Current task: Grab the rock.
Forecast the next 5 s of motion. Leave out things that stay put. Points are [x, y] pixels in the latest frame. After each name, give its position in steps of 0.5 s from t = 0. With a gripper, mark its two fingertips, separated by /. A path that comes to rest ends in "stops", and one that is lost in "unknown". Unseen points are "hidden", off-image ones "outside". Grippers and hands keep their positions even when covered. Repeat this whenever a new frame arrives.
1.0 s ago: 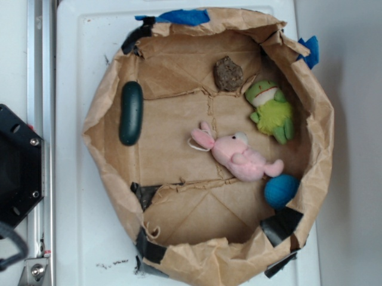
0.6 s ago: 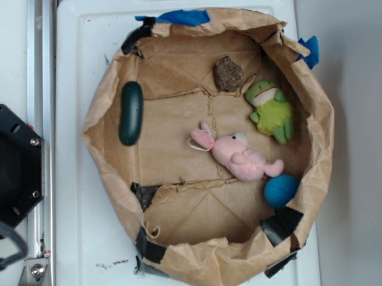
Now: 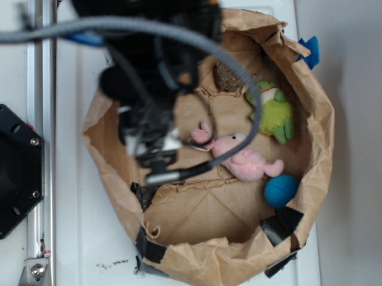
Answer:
black robot gripper: [156, 124]/[146, 45] [192, 131]/[199, 59] [178, 168]/[196, 102] [185, 115]/[195, 58] [204, 100]/[202, 47] [222, 97]/[214, 47] [228, 101]/[223, 54] [230, 102]/[226, 60] [233, 98]/[230, 70] [230, 96]/[228, 70] [209, 91]/[210, 63]

